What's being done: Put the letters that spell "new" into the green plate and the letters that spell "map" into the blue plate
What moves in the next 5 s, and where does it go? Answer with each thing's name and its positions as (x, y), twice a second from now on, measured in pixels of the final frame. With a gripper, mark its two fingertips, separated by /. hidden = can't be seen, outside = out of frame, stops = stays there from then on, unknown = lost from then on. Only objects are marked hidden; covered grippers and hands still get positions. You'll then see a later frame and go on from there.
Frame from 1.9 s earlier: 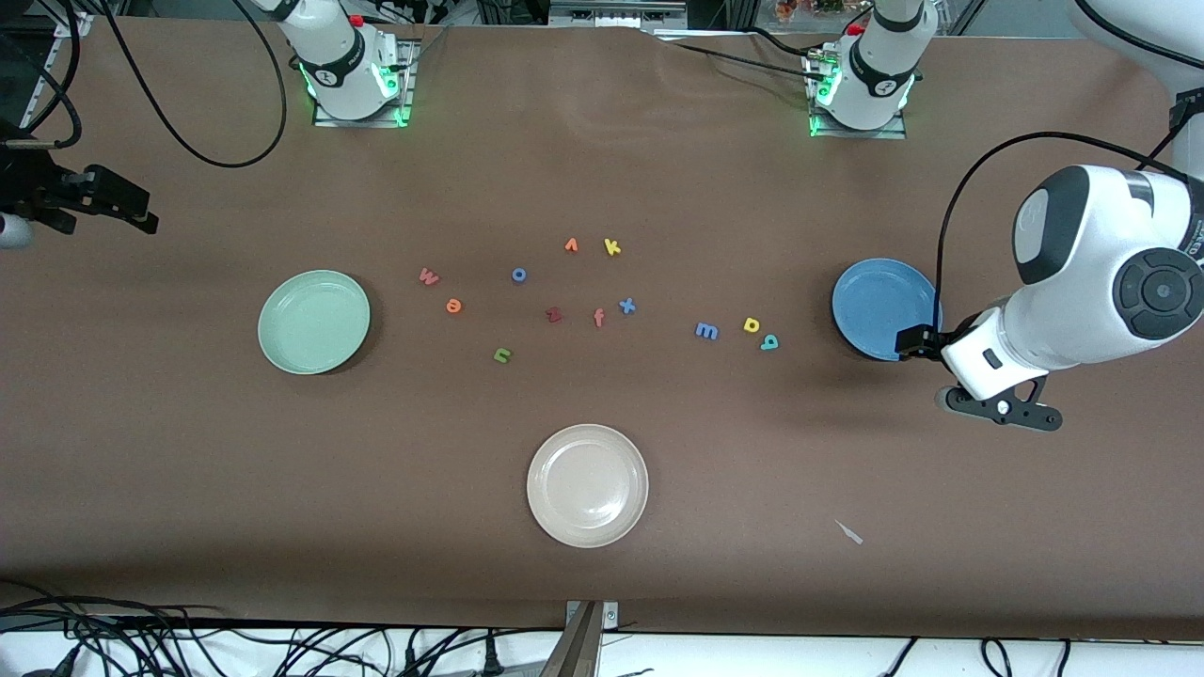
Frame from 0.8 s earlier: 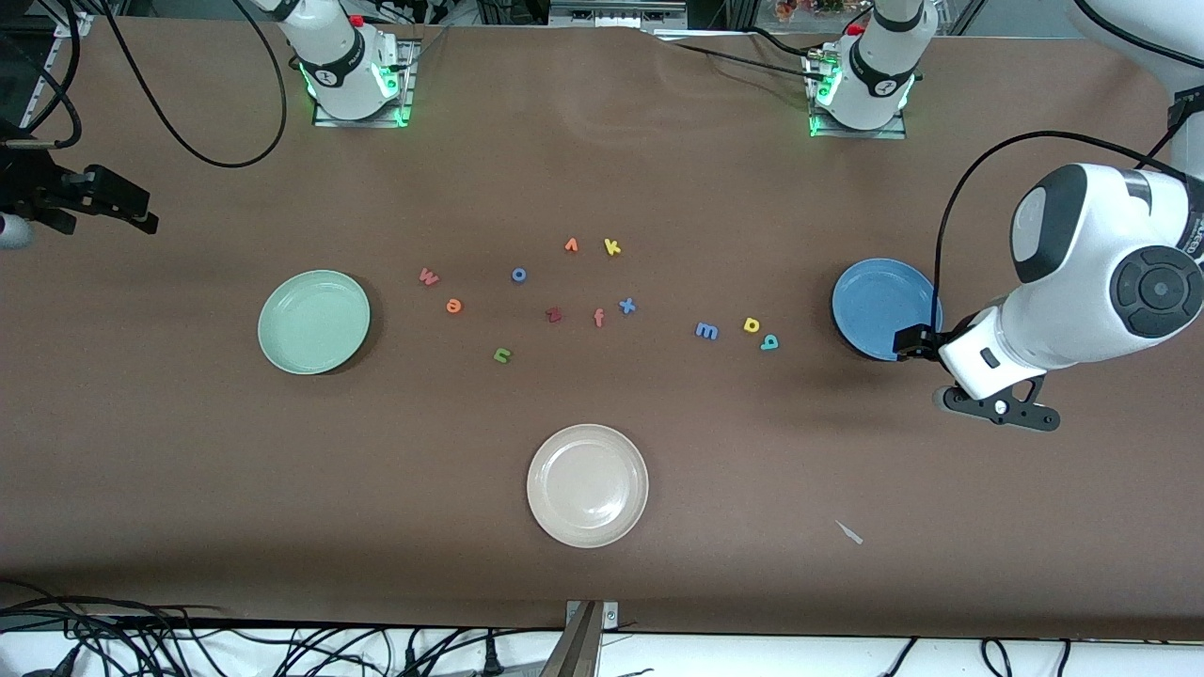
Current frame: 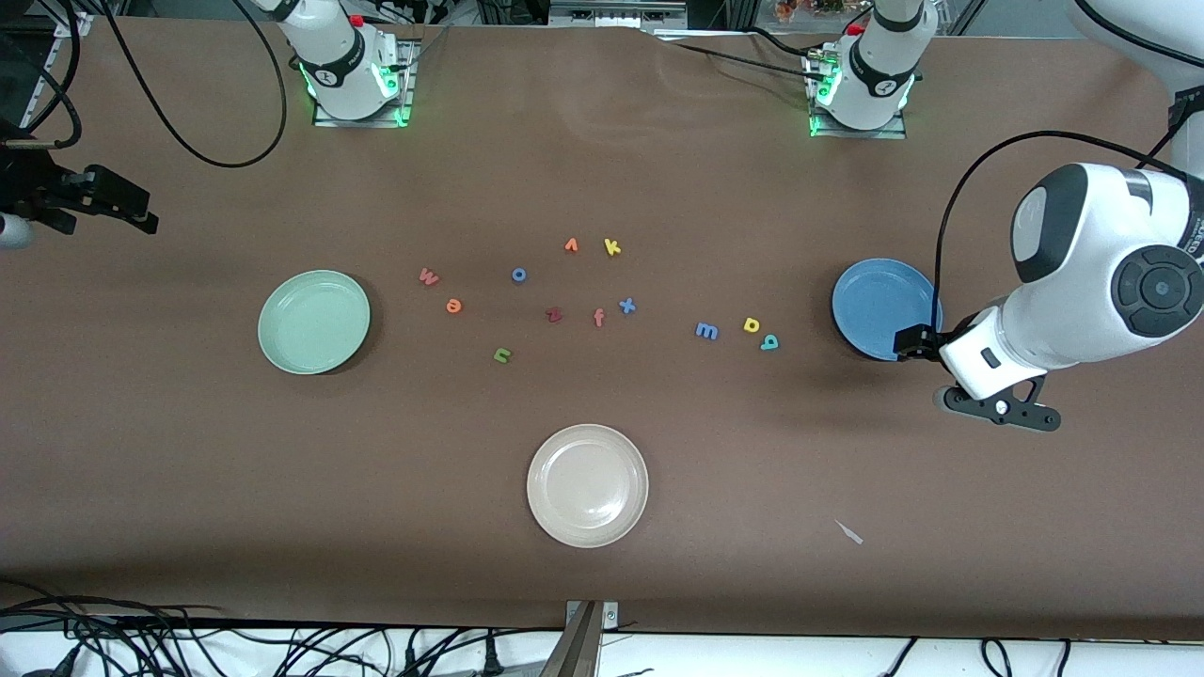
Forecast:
robot's right gripper: (76, 227)/(151, 226) (76, 227)/(151, 226) (75, 227)/(151, 227) (76, 228)/(152, 227) (76, 228)/(151, 227) (76, 228)/(151, 227) (76, 228)/(151, 227) (76, 228)/(152, 227) (76, 228)/(152, 227) (102, 246)/(172, 245) (174, 286)/(233, 284)

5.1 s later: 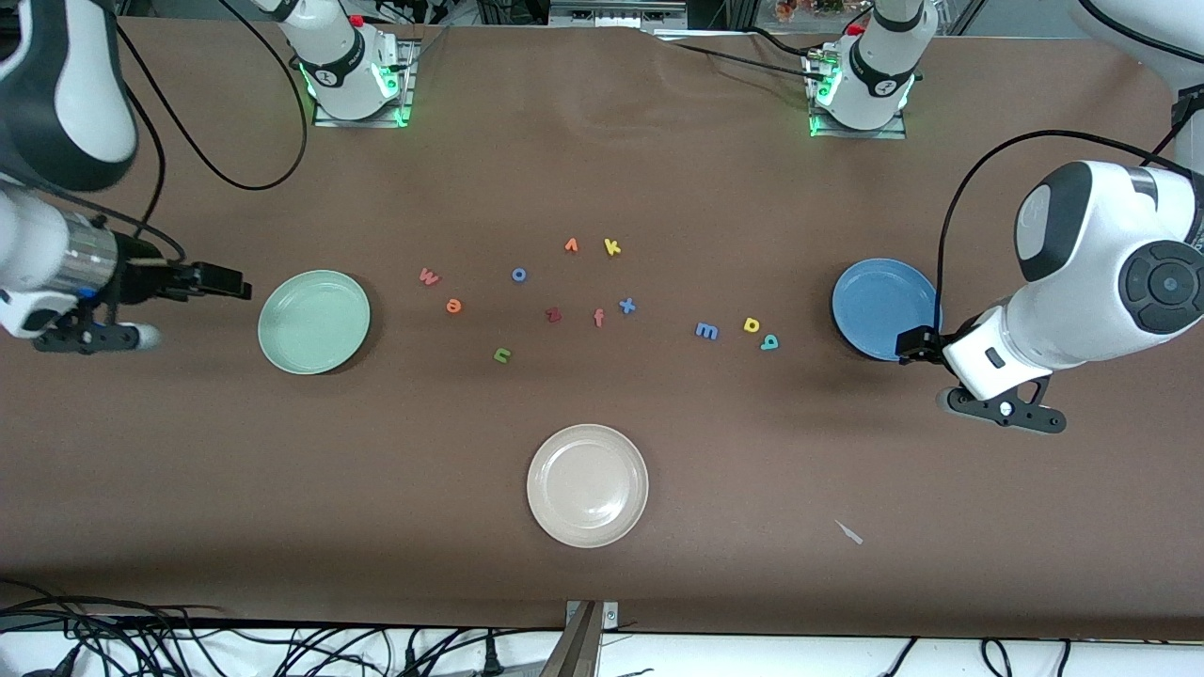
red letter w: (429, 276) (429, 276) (429, 276) (429, 276) (429, 276) (429, 276) (429, 276) (429, 276) hidden hidden (314, 314)
robot's left gripper: (906, 358)/(972, 373) (882, 341)/(944, 357) (823, 339)/(878, 346) (769, 361)/(817, 349) (753, 353)/(794, 341) (752, 346)/(784, 337) (756, 344)/(779, 337) (760, 341)/(773, 338) (765, 339)/(775, 336) (764, 342)/(779, 338) (762, 349)/(785, 343)
robot's right gripper: (190, 295)/(248, 293) (269, 282)/(323, 271) (322, 294)/(372, 274) (369, 291)/(414, 269) (401, 284)/(439, 260) (411, 277)/(438, 259) (417, 286)/(440, 269) (423, 286)/(434, 278) (368, 292)/(381, 285) (303, 310)/(316, 303) (290, 319)/(318, 304)

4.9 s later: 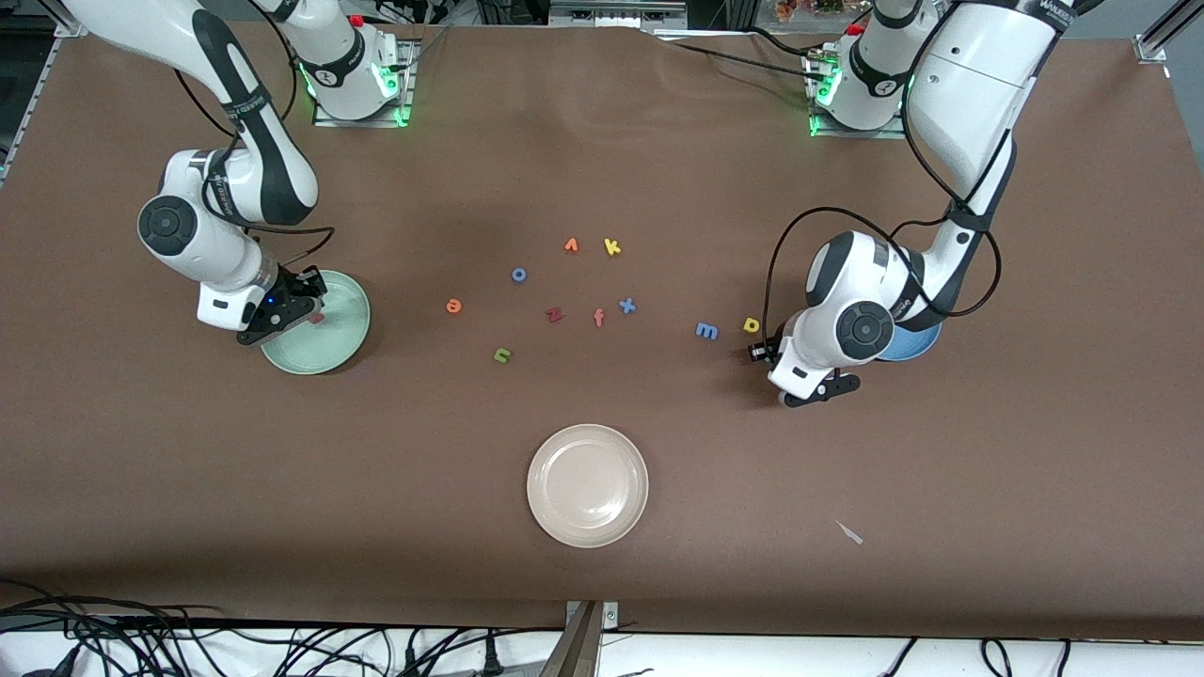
robot's left gripper: (762, 349)/(785, 343) (764, 350)/(786, 344) (767, 349)/(779, 346) (767, 349)/(779, 346) (787, 351)/(800, 348) (859, 302)/(873, 302) (887, 284)/(903, 285) (856, 301)/(899, 302) (778, 332)/(828, 326) (743, 329)/(785, 324) (740, 321)/(772, 318)
robot's right gripper: (293, 317)/(317, 304) (269, 328)/(315, 304) (302, 321)/(353, 303) (365, 318)/(414, 316) (417, 299)/(456, 309) (436, 300)/(463, 310) (445, 304)/(457, 309) (406, 306)/(420, 309) (328, 314)/(343, 313) (325, 317)/(357, 315) (381, 336)/(423, 342)

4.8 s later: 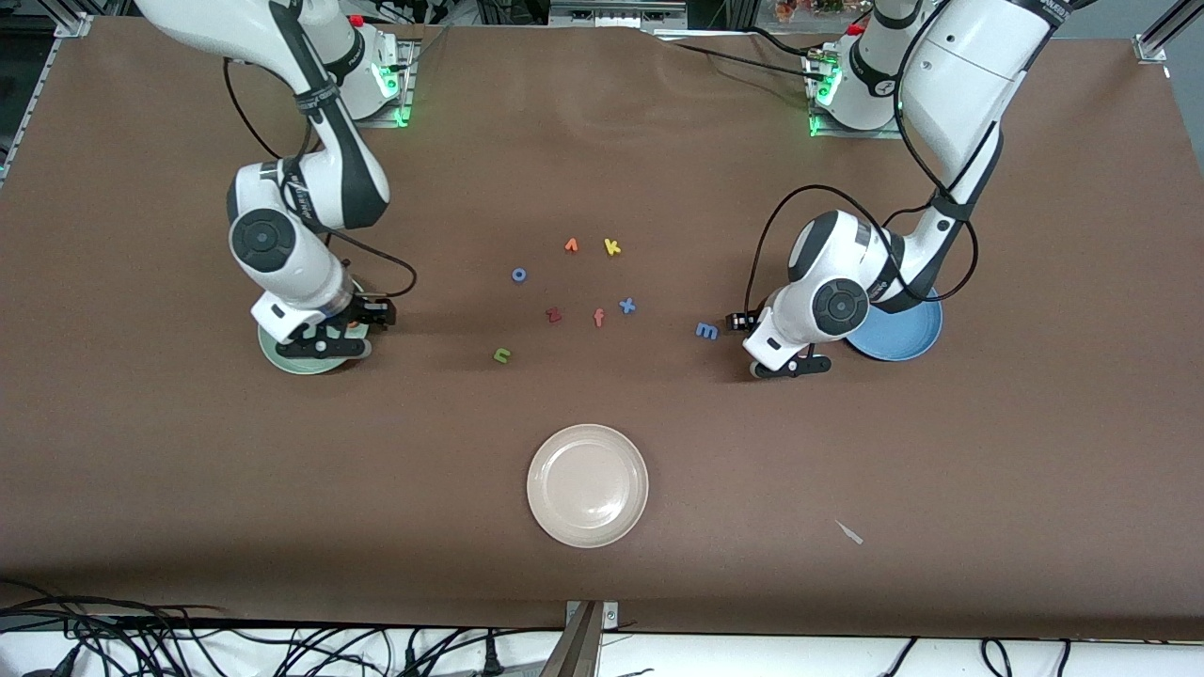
green letter n: (502, 355) hidden hidden hidden hidden hidden hidden (308, 348) stops
robot's left gripper: (739, 323)/(776, 319) (740, 322)/(770, 319) (745, 322)/(764, 320) (748, 322)/(762, 320) (788, 307)/(802, 307) (887, 292)/(902, 293) (906, 297)/(922, 298) (882, 308)/(927, 312) (801, 321)/(852, 313) (732, 346)/(774, 326) (711, 348)/(746, 317)
robot's right gripper: (343, 327)/(385, 327) (430, 346)/(464, 359) (489, 348)/(516, 362) (488, 351)/(511, 364) (487, 356)/(499, 361) (387, 359)/(402, 361) (305, 349)/(320, 348) (287, 348)/(324, 343) (242, 348)/(301, 340) (131, 317)/(197, 312) (82, 255)/(151, 250)

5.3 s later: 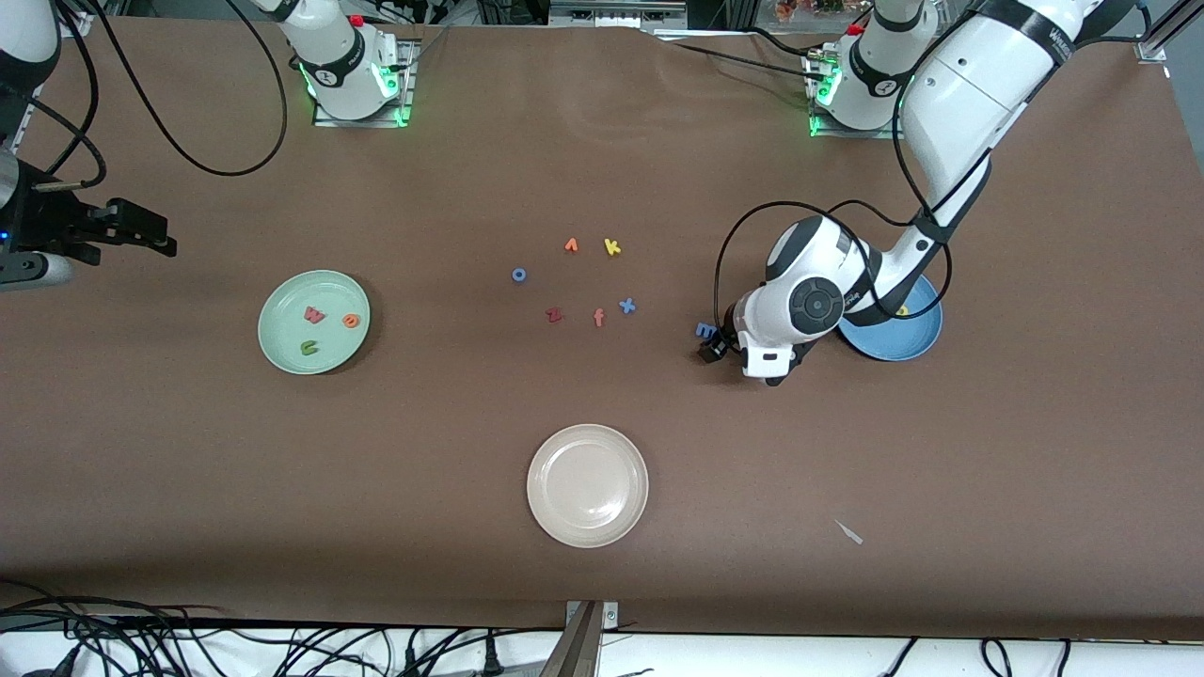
robot's left gripper: (707, 346)/(738, 312) (696, 352)/(721, 317) (693, 346)/(714, 317) (693, 344)/(712, 317) (694, 342)/(709, 321) (694, 343)/(709, 322) (698, 338)/(709, 322) (703, 335)/(711, 324) (747, 338)/(757, 327) (840, 310)/(853, 302) (892, 300)/(907, 295)
robot's right gripper: (101, 257)/(171, 249) (113, 247)/(181, 238) (117, 247)/(185, 237) (108, 257)/(182, 246) (76, 258)/(150, 251) (79, 247)/(151, 241) (84, 243)/(155, 236) (81, 241)/(153, 233) (66, 233)/(139, 226) stops

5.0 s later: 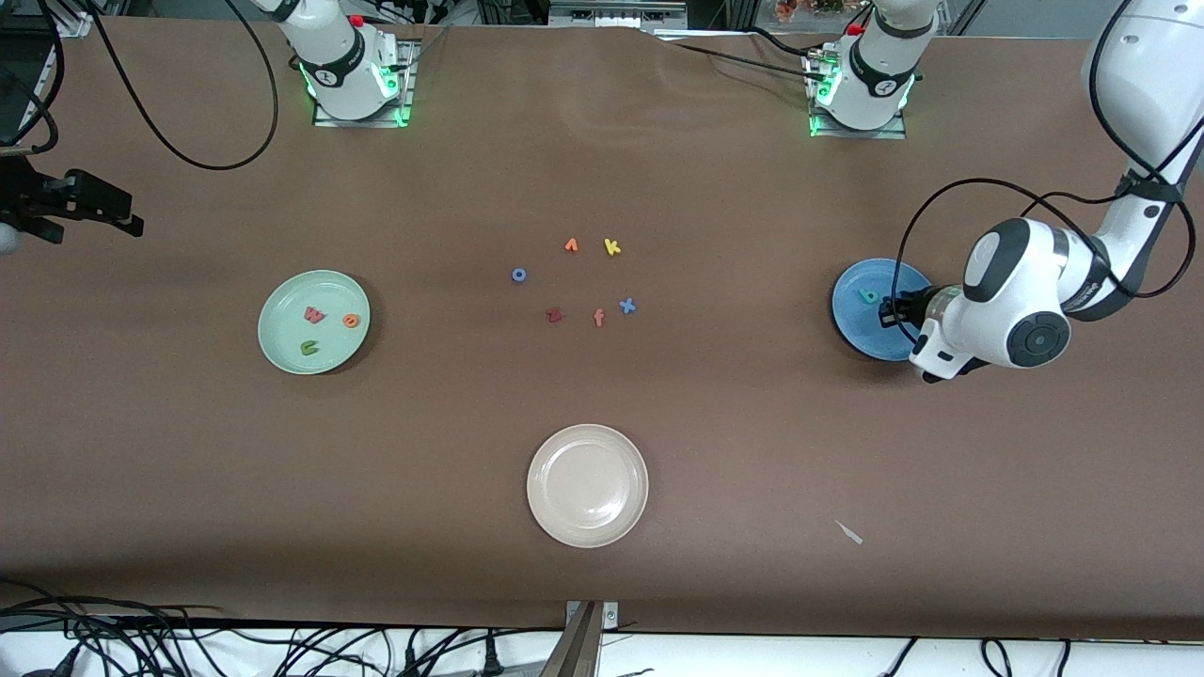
robot's left gripper: (892, 300)/(906, 294) (890, 294)/(918, 284) (922, 328)/(978, 310) (935, 349)/(996, 331) (926, 346)/(992, 341) (957, 345)/(1024, 347) (963, 337)/(1028, 342) (966, 332)/(1031, 338) (978, 326)/(1045, 340) (997, 324)/(1068, 341) (1013, 302)/(1087, 321)

